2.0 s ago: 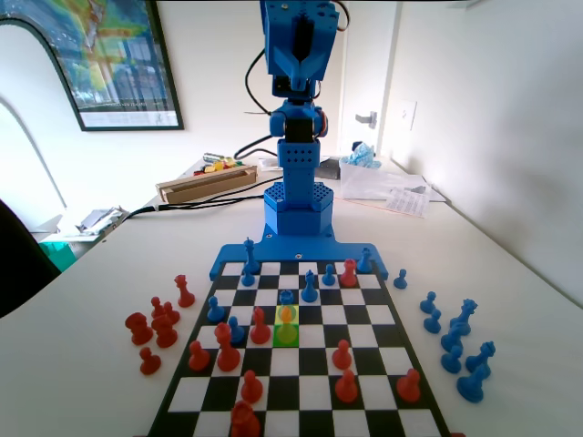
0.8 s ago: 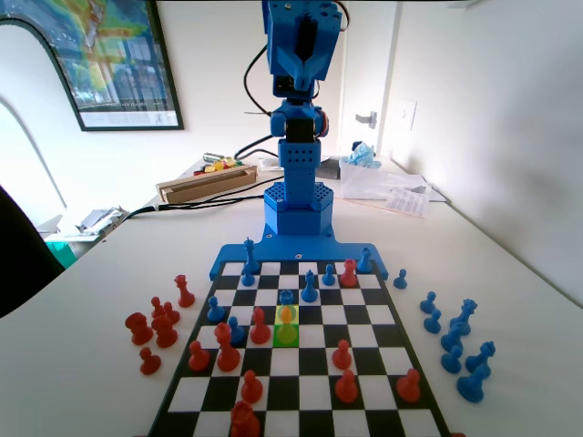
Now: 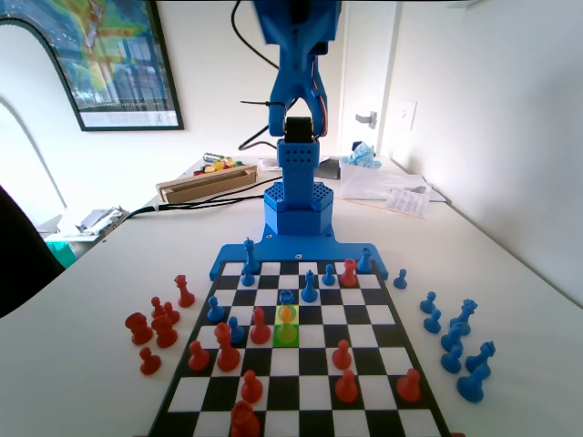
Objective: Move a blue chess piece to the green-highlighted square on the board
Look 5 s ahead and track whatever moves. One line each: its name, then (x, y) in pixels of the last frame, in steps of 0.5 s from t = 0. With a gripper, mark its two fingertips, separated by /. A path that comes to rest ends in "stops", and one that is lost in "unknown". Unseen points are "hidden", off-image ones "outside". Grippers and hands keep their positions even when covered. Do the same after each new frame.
red chess piece: (286, 326) (286, 326) (286, 326) (286, 326) (286, 326) (286, 326) (286, 326) (286, 326) (286, 326) (284, 327) (251, 323)
gripper: (284, 107)/(284, 107) (255, 197)/(255, 197) (257, 273)/(259, 273) (249, 319)/(263, 325) (263, 328)/(276, 334) (278, 326)/(290, 331) (283, 332)/(295, 336) (276, 331)/(287, 335) (274, 337)/(284, 341) (273, 338)/(276, 339) (270, 345)/(273, 346)

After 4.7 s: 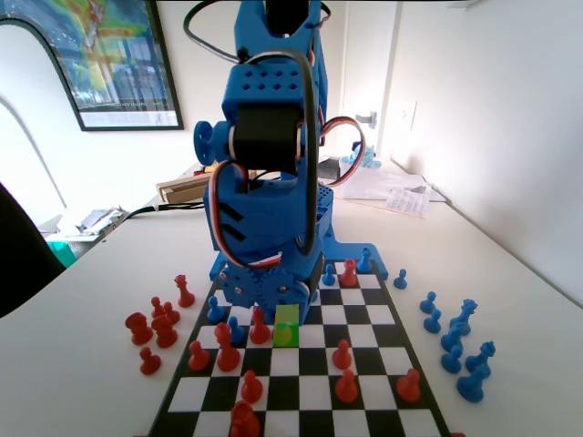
red chess piece: (282, 328) (231, 320) (182, 315) (147, 325) (111, 336) (126, 345) (136, 347) stops
gripper: (273, 338)/(275, 339) (265, 350)/(267, 351) (146, 311)/(148, 313) (83, 310)/(83, 312) (94, 341)/(94, 343) (134, 350)/(135, 351) (135, 354)/(138, 359) (134, 336)/(138, 346) (164, 295)/(176, 302) (259, 282)/(273, 286) (267, 296)/(281, 300)

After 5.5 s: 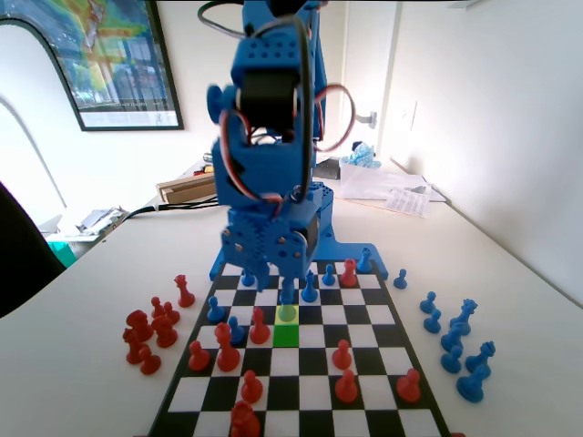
blue chess rook: (287, 306) (287, 306) (287, 306) (287, 306) (287, 306) (286, 307) (281, 316) (282, 320) (284, 324) stops
gripper: (270, 313)/(286, 317) (280, 315)/(296, 317) (281, 318)/(298, 321) (280, 319)/(295, 321) (280, 320)/(290, 322) (280, 321)/(284, 321) (271, 329)/(276, 330) (274, 336)/(279, 337) (279, 340)/(284, 341) (279, 341)/(294, 343) (278, 328)/(295, 332)

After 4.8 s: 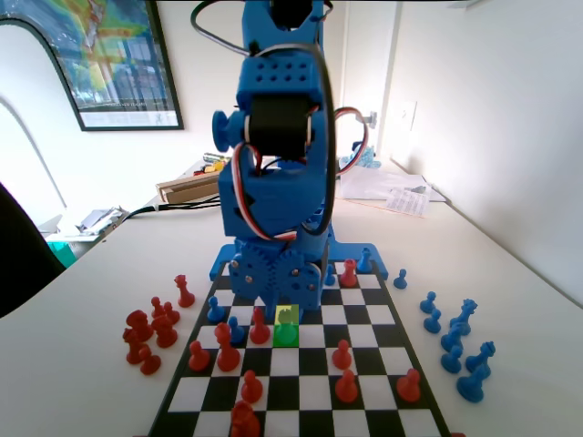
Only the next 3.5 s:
gripper: (278, 337)/(293, 341) (277, 305)/(291, 308) (288, 198)/(290, 198) (297, 126)/(297, 126) (300, 130)/(300, 130) (296, 115)/(296, 115) stops

